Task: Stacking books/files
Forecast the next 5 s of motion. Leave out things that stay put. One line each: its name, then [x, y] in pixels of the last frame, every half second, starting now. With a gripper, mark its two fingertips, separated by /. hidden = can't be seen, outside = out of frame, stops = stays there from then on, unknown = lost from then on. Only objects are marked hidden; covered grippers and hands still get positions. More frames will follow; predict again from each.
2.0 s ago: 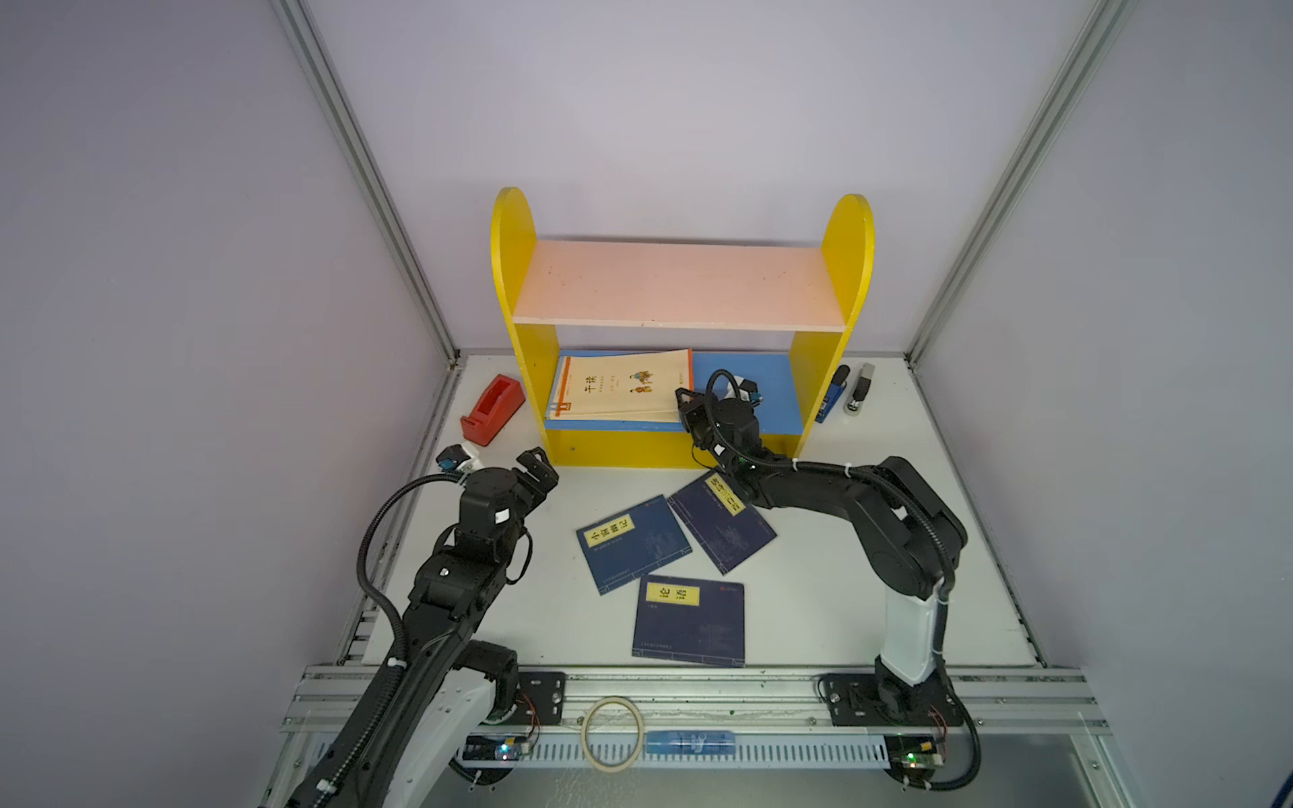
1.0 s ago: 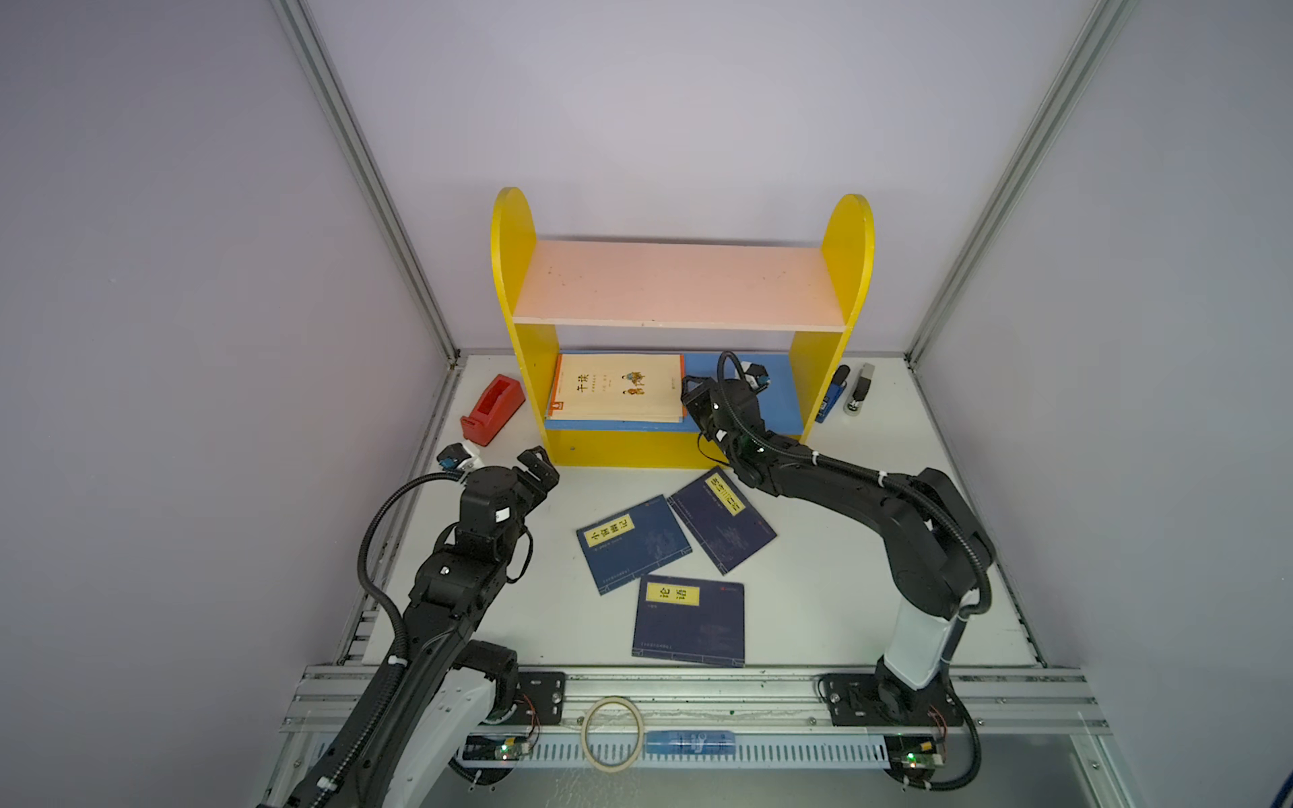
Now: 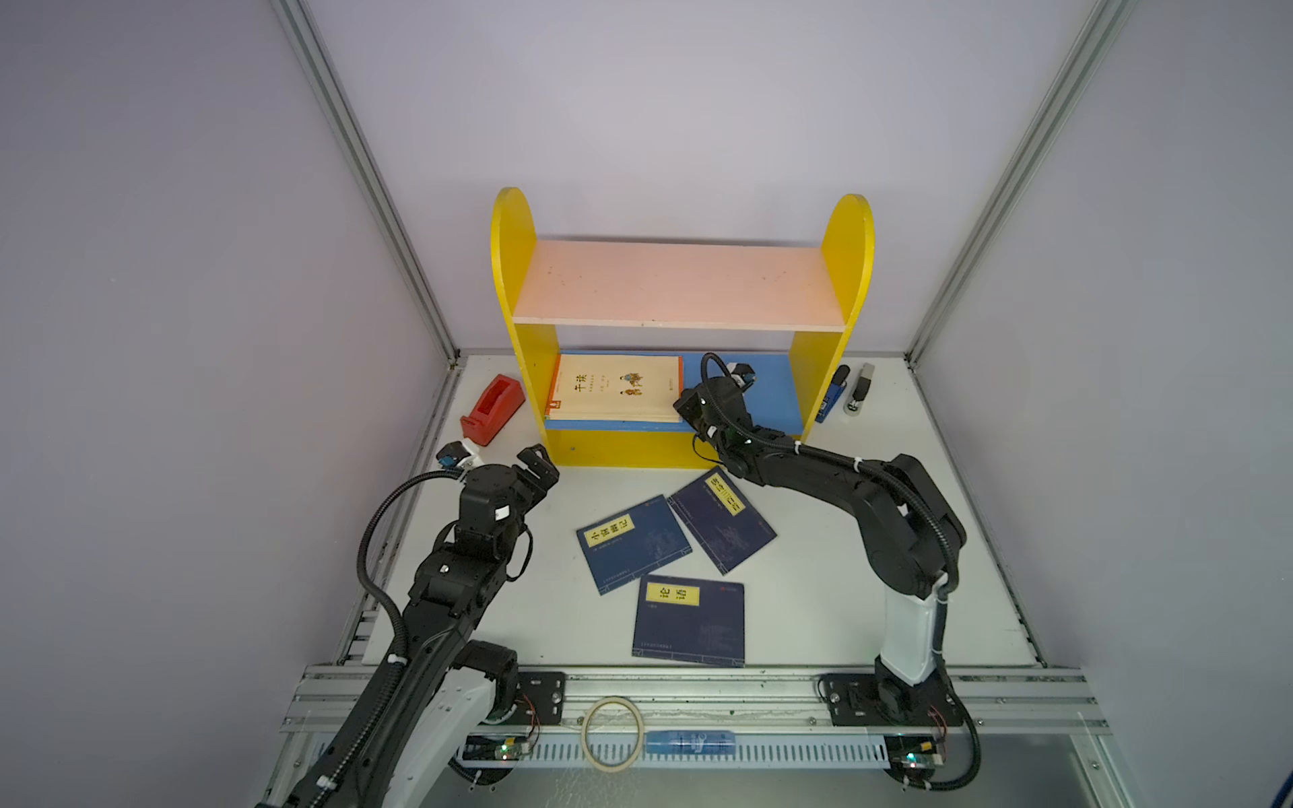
robot's left gripper: [502, 483]/[541, 448] [503, 483]/[542, 447] [503, 482]/[542, 447] [540, 522]/[566, 480] [555, 574]/[585, 533] [570, 579]/[608, 543] [577, 576]/[618, 542] [580, 573]/[621, 541] [580, 572]/[621, 540] [581, 571]/[621, 538] [587, 564]/[605, 551]
robot's right gripper: [685, 391]/[686, 392] [681, 392]/[684, 396] [708, 389]/[719, 399] [697, 473]/[714, 480] [682, 493]/[703, 498] [680, 512]/[704, 514] [664, 514]/[688, 515] [658, 514]/[681, 515] [655, 519]/[679, 519] [654, 524]/[675, 525] [671, 533]/[679, 535]

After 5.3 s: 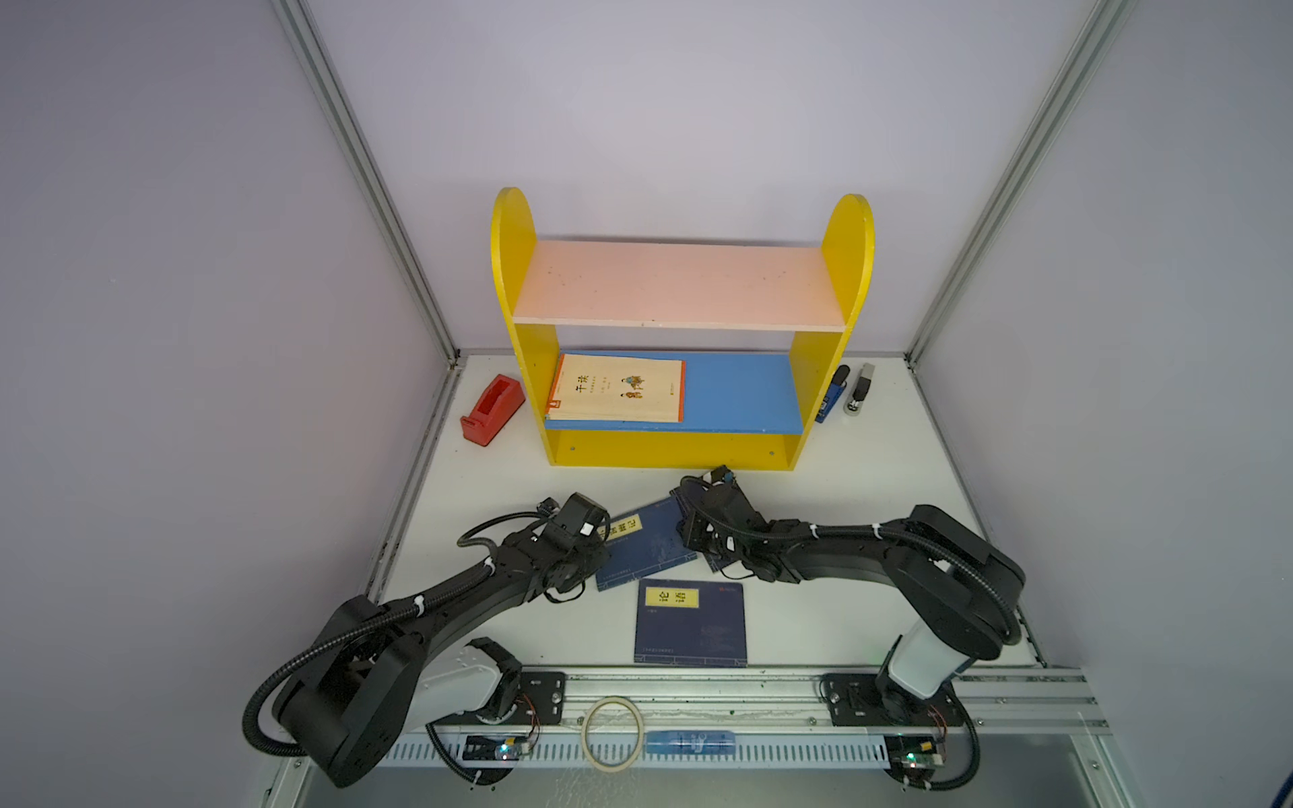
blue book with yellow label: [640, 541] [650, 533] [648, 532] [646, 536] [643, 537] [642, 535] [644, 526] [646, 515] [665, 517] [683, 519] [704, 521]
robot's left gripper: [594, 560]/[596, 559] [601, 545]/[604, 543] [602, 535]/[604, 534] [585, 526]/[613, 508] [627, 500]/[654, 494] [627, 503]/[653, 499] [635, 495]/[655, 492] [643, 495]/[660, 491] [642, 510]/[660, 506] [606, 506]/[643, 495] [622, 539]/[654, 528]
robot's right gripper: [677, 527]/[684, 529] [695, 521]/[712, 528] [703, 525]/[719, 539] [687, 544]/[703, 558] [685, 547]/[702, 563] [674, 537]/[687, 555] [664, 528]/[677, 546] [666, 510]/[676, 526] [676, 524]/[677, 526] [698, 503]/[699, 506] [741, 504]/[742, 506]

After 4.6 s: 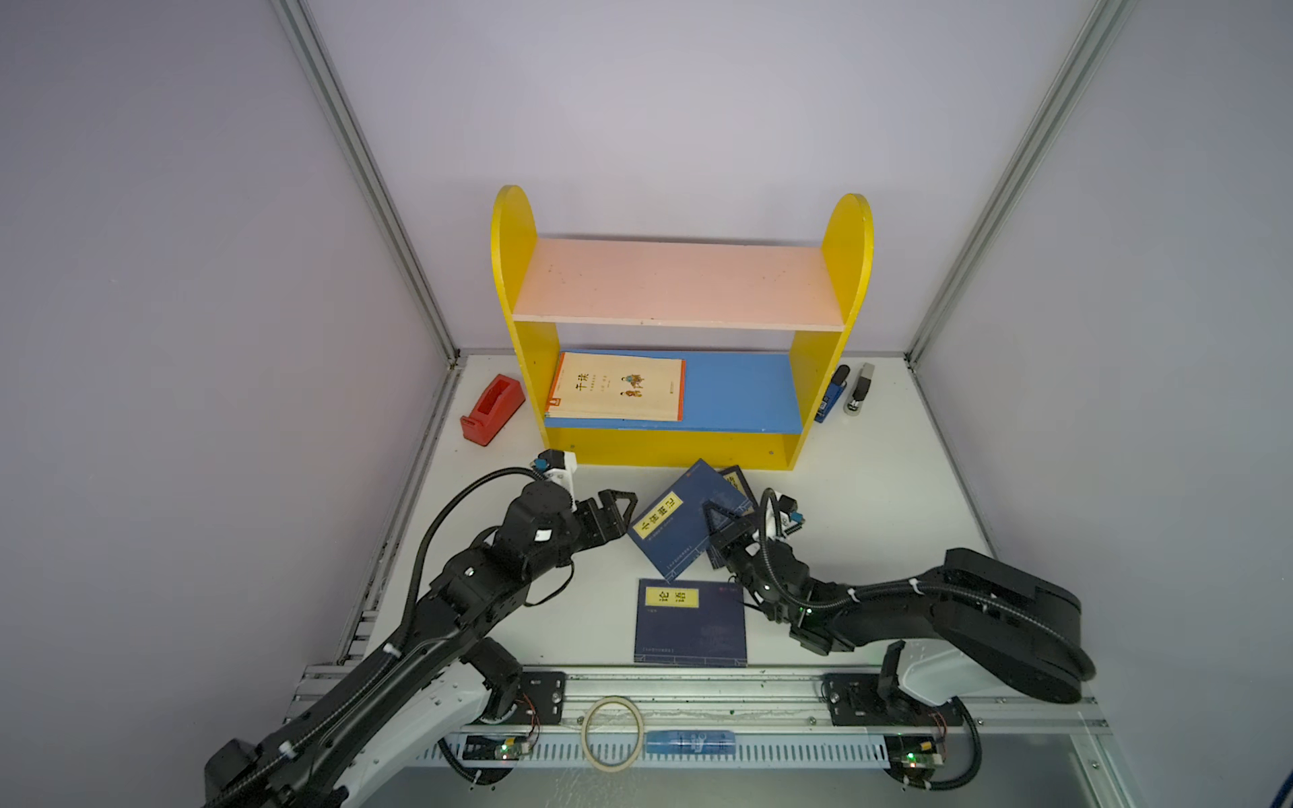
blue book with yellow label: [687, 519] [708, 522] [730, 525] [752, 527] [746, 527] [756, 521] [735, 511] [714, 501] [695, 497] stops
robot's left gripper: [599, 511]/[636, 499] [629, 540]/[662, 532] [666, 542]/[700, 538] [688, 545]/[723, 539] [694, 543]/[727, 535] [696, 543]/[727, 534] [708, 538]/[720, 534] [699, 523]/[702, 522] [663, 502]/[666, 501] [655, 510]/[658, 509] [655, 510]/[657, 509]
robot's right gripper: [707, 505]/[708, 507] [752, 506]/[752, 509] [782, 514]/[782, 516] [772, 515]/[772, 517] [765, 512]/[765, 513] [775, 506]/[775, 507] [762, 510]/[763, 512] [771, 503]/[772, 514] [782, 471]/[790, 479] [757, 466]/[763, 472] [742, 470]/[745, 478]

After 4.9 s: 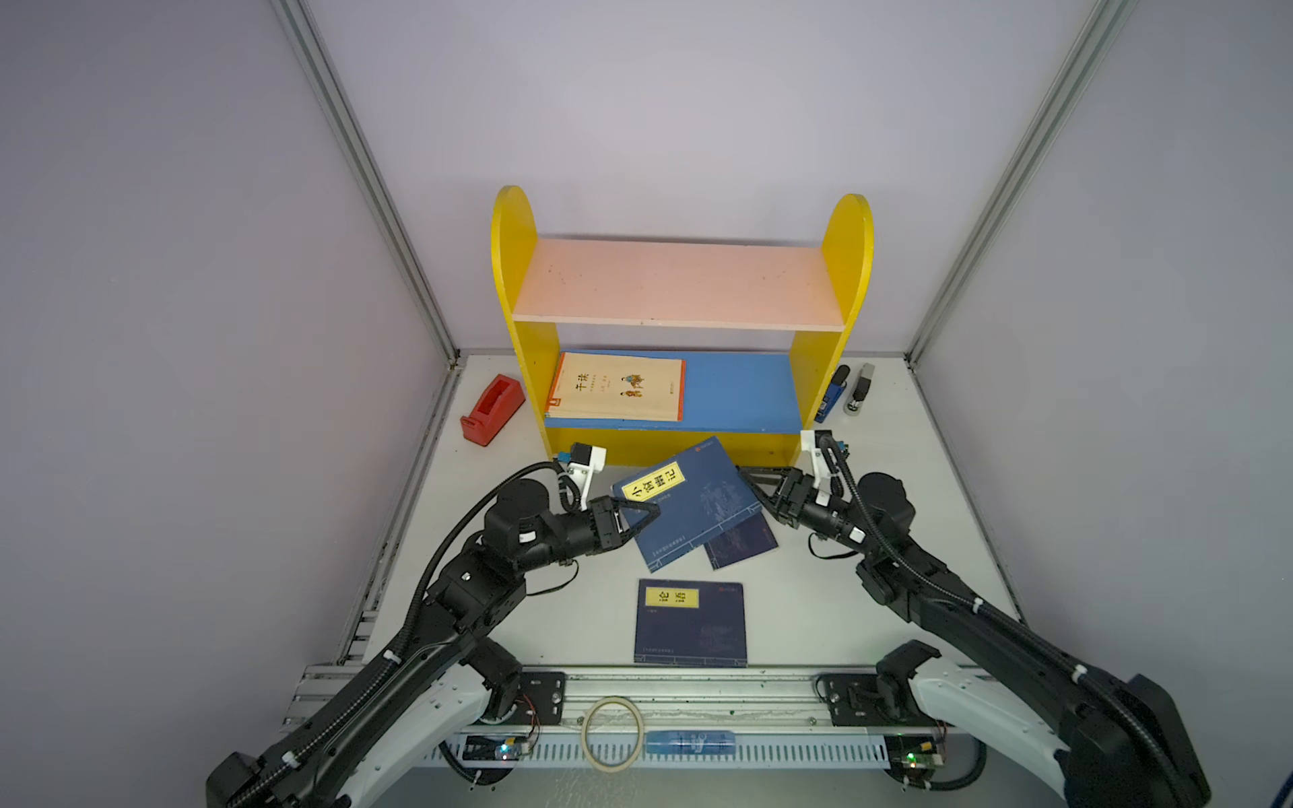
blue book with yellow label: [687, 503] [687, 503] [689, 502] [691, 501] [660, 489] [618, 475] [616, 463] [613, 452] stops
robot's left gripper: [655, 510]/[657, 509] [655, 510]/[657, 508] [660, 508]/[663, 507] [649, 505]/[659, 500] [515, 505]/[543, 463] [471, 526]/[503, 477] stops
robot's right gripper: [740, 471]/[744, 480] [738, 471]/[740, 478] [732, 472]/[732, 477] [731, 474]/[731, 476] [713, 499]/[715, 501] [654, 465]/[655, 466] [648, 457]/[650, 458] [653, 450]/[654, 452] [648, 441]/[649, 443] [644, 436]/[645, 439] [655, 441]/[664, 454]

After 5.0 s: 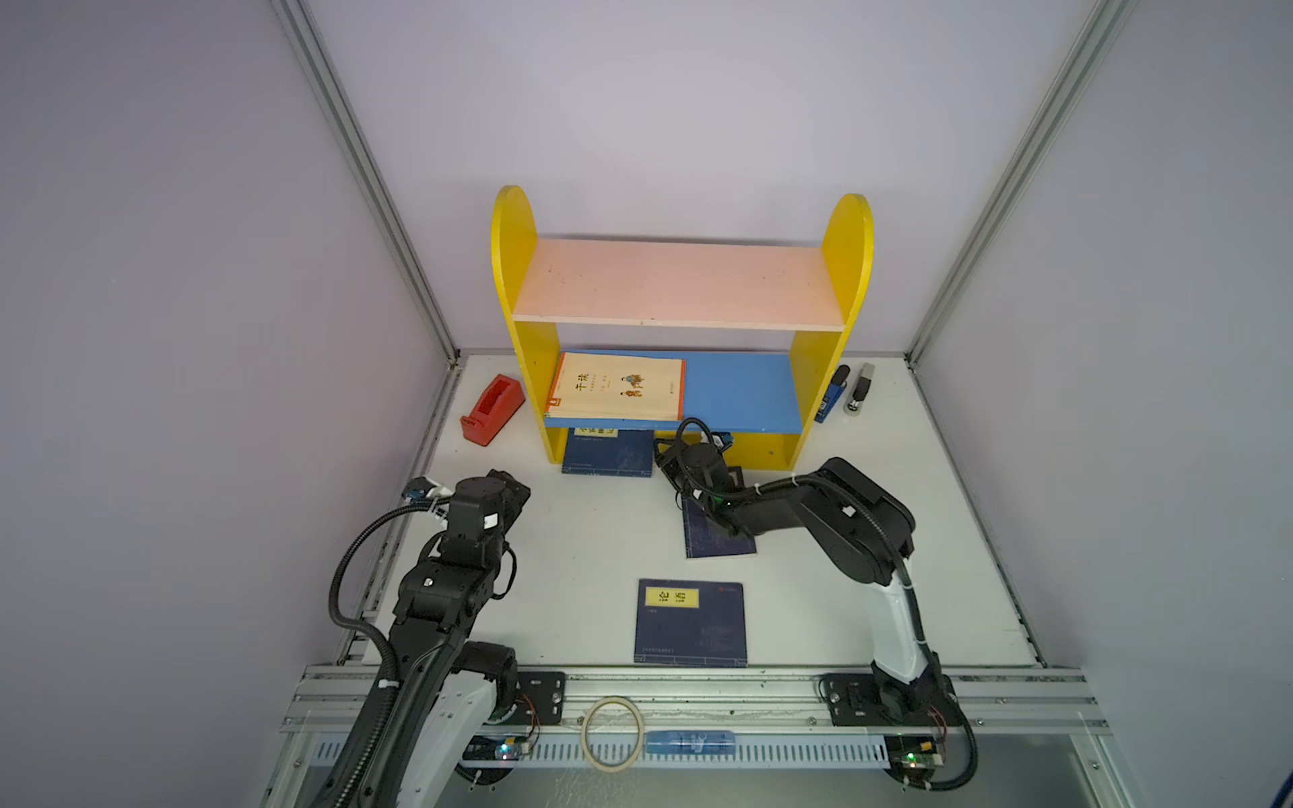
robot's right gripper: [655, 441]/[664, 454] [644, 470]/[653, 481] [629, 467]/[631, 470] [608, 460]/[610, 463] [580, 475]/[585, 481] [574, 458]/[574, 458] [569, 475]/[579, 484] [578, 480]/[589, 496] [587, 468]/[590, 473] [573, 460]/[574, 462] [611, 473]/[616, 480]

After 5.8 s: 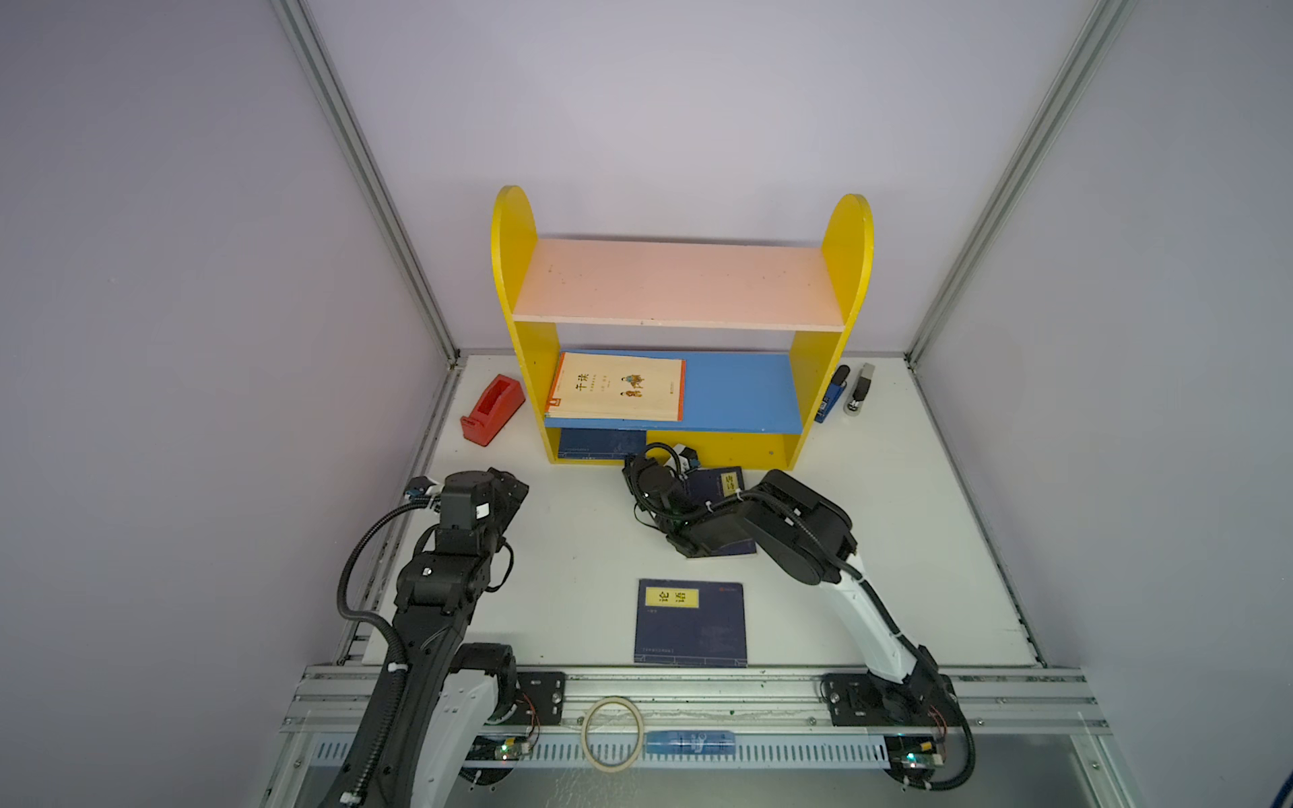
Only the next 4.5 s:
robot's left gripper: [479, 524]/[508, 475] [486, 523]/[516, 475] [551, 540]/[585, 502] [622, 552]/[672, 537] [648, 558]/[696, 544] [663, 543]/[706, 528] [683, 524]/[721, 512] [693, 531]/[729, 520] [707, 532]/[718, 527] [709, 526]/[714, 525]
robot's right gripper: [629, 456]/[629, 457] [653, 477]/[660, 485] [731, 499]/[748, 511] [803, 515]/[829, 525] [756, 511]/[785, 516] [732, 511]/[758, 517] [734, 501]/[744, 504] [734, 499]/[739, 501] [730, 501]/[734, 503] [745, 492]/[763, 498]

